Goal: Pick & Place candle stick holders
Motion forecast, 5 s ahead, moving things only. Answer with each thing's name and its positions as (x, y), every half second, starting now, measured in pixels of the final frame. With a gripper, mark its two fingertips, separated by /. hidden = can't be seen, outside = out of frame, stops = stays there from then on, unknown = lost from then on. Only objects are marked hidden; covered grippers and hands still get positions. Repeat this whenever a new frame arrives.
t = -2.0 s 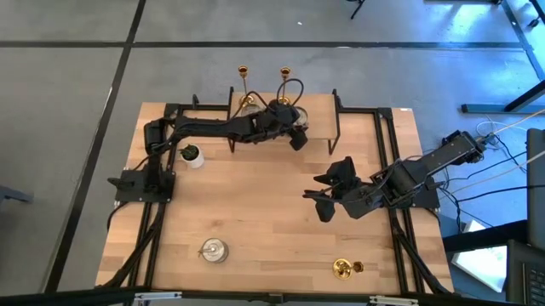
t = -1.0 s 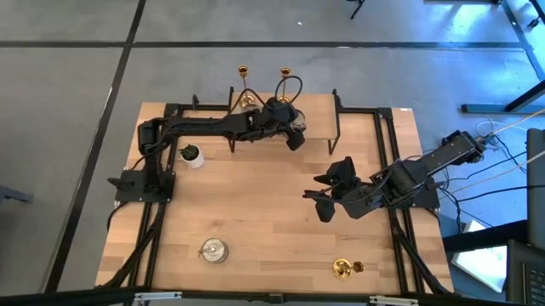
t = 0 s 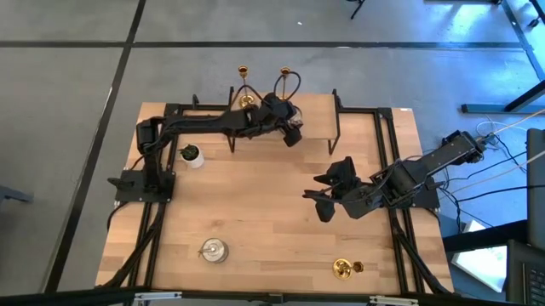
robot's left gripper: (291, 106)/(302, 124) (291, 106)/(302, 125) (291, 107)/(302, 125) (290, 108)/(300, 128) (291, 108)/(301, 128) (291, 108)/(301, 128) (290, 109)/(300, 129) (289, 104)/(300, 123) (291, 101)/(302, 121) (298, 95)/(308, 116) (285, 107)/(289, 131)
robot's right gripper: (305, 191)/(314, 179) (305, 191)/(314, 179) (305, 192)/(314, 179) (305, 192)/(314, 179) (305, 191)/(314, 179) (305, 191)/(314, 179) (305, 191)/(314, 179) (305, 191)/(314, 179) (305, 191)/(314, 179) (305, 190)/(314, 178) (302, 179)/(311, 166)

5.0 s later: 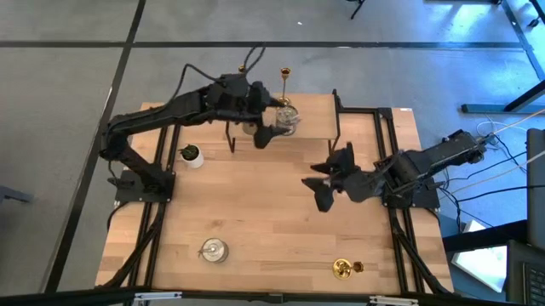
robot's left gripper: (285, 107)/(289, 131) (279, 151)/(282, 174) (284, 147)/(294, 167) (281, 123)/(295, 137) (276, 106)/(289, 120) (271, 114)/(277, 130) (272, 116)/(273, 117) (273, 113)/(273, 113) (274, 116)/(274, 116) (275, 121)/(275, 121) (282, 123)/(282, 123)
robot's right gripper: (302, 179)/(311, 166) (309, 150)/(320, 139) (327, 185)/(332, 167) (337, 176)/(342, 161) (343, 168)/(337, 155) (340, 173)/(332, 161) (332, 157)/(330, 153) (336, 164)/(336, 163) (337, 155)/(337, 155) stops

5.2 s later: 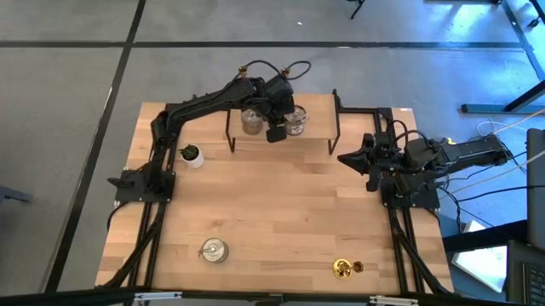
clear glass candle holder: (295, 120) (300, 117) (307, 116) (312, 115) stops
robot's left gripper: (284, 123)/(284, 123) (287, 119)/(287, 119) (292, 116)/(292, 116) (298, 109)/(298, 109) (299, 102)/(299, 102) (291, 108)/(291, 108) (275, 130)/(275, 130) (246, 119)/(246, 119) (247, 124)/(247, 124) stops
robot's right gripper: (338, 159)/(338, 159) (338, 160)/(338, 160) (339, 159)/(339, 159) (340, 159)/(340, 159) (352, 132)/(352, 132) (330, 109)/(330, 109) (309, 91)/(309, 91) (305, 94)/(305, 94) stops

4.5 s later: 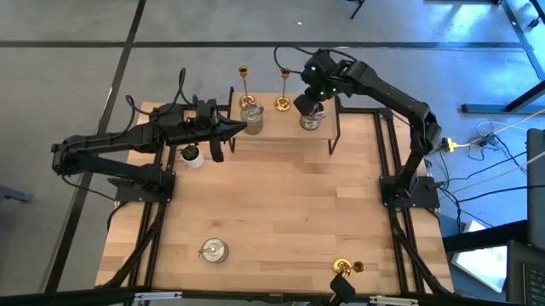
robot's left gripper: (247, 125)/(247, 125) (247, 125)/(247, 125) (247, 126)/(247, 126) (247, 126)/(247, 126) (247, 126)/(247, 127) (243, 122)/(243, 122) (243, 126)/(243, 126) (244, 128)/(244, 128) (258, 145)/(258, 145) (274, 162)/(274, 162) (290, 179)/(290, 179)
robot's right gripper: (306, 98)/(306, 97) (304, 97)/(304, 97) (306, 102)/(306, 102) (311, 102)/(311, 102) (306, 88)/(306, 88) (295, 107)/(295, 107) (287, 135)/(287, 135) (288, 166)/(288, 166) (309, 185)/(309, 185) (337, 209)/(337, 209) (367, 219)/(367, 219)

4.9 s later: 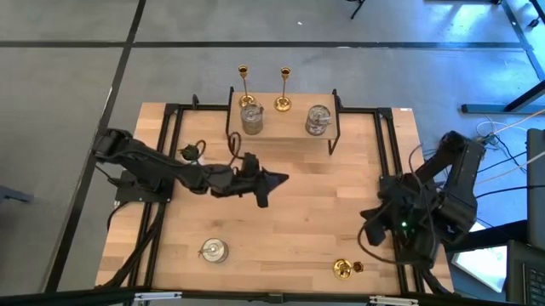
gold candlestick holder: (347, 269) (347, 269) (347, 269) (347, 269) (347, 269) (347, 269) (347, 269) (347, 269) (347, 269) (345, 267) (326, 221)
robot's left gripper: (289, 177)/(289, 177) (292, 180)/(292, 180) (294, 180)/(294, 181) (294, 184)/(294, 184) (293, 188)/(293, 188) (293, 189)/(293, 189) (293, 189)/(293, 189) (293, 189)/(293, 189) (293, 190)/(293, 190) (293, 191)/(293, 191) (295, 181)/(295, 181)
robot's right gripper: (361, 214)/(361, 214) (367, 247)/(367, 247) (370, 251)/(370, 251) (367, 261)/(368, 261) (375, 279)/(375, 278) (369, 280)/(369, 278) (360, 279)/(359, 269) (349, 271)/(349, 258) (346, 273)/(346, 266) (342, 264)/(342, 263) (330, 210)/(330, 210)

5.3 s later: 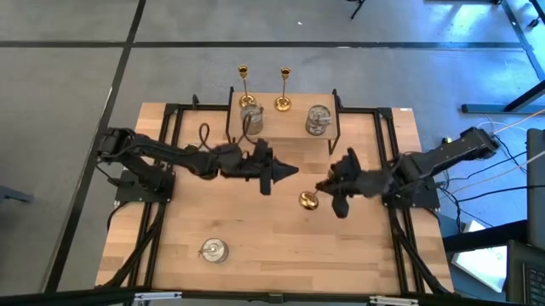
gold candlestick holder: (315, 193) (309, 162) (316, 128) (324, 99) (329, 81) (326, 76) (321, 84) (317, 89) (320, 88) (323, 85) (324, 86)
robot's left gripper: (298, 171)/(298, 171) (281, 145)/(281, 145) (283, 122)/(283, 122) (281, 111)/(281, 111) (279, 102)/(279, 102) (279, 107)/(279, 107) (278, 106)/(278, 106) (276, 101)/(276, 101) (273, 99)/(273, 99) stops
robot's right gripper: (316, 187)/(316, 186) (313, 155)/(313, 154) (317, 120)/(317, 119) (325, 96)/(326, 95) (331, 74)/(331, 74) (321, 77)/(321, 76) (313, 83)/(313, 82) (316, 88)/(316, 87) (318, 87)/(318, 87) stops

